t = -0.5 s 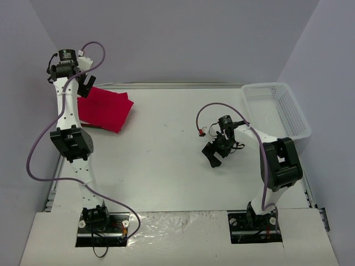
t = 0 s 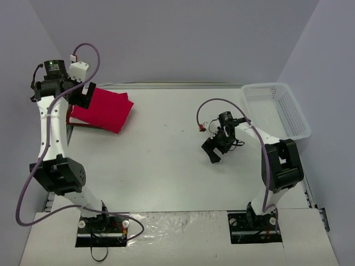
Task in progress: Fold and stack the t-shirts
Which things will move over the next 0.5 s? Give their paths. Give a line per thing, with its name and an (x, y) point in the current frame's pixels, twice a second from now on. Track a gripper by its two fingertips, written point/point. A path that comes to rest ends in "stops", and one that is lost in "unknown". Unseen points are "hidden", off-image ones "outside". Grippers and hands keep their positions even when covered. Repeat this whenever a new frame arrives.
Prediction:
left gripper: (92, 101)/(58, 96) (103, 148)/(70, 143)
right gripper: (216, 161)/(234, 145) (235, 132)/(261, 122)

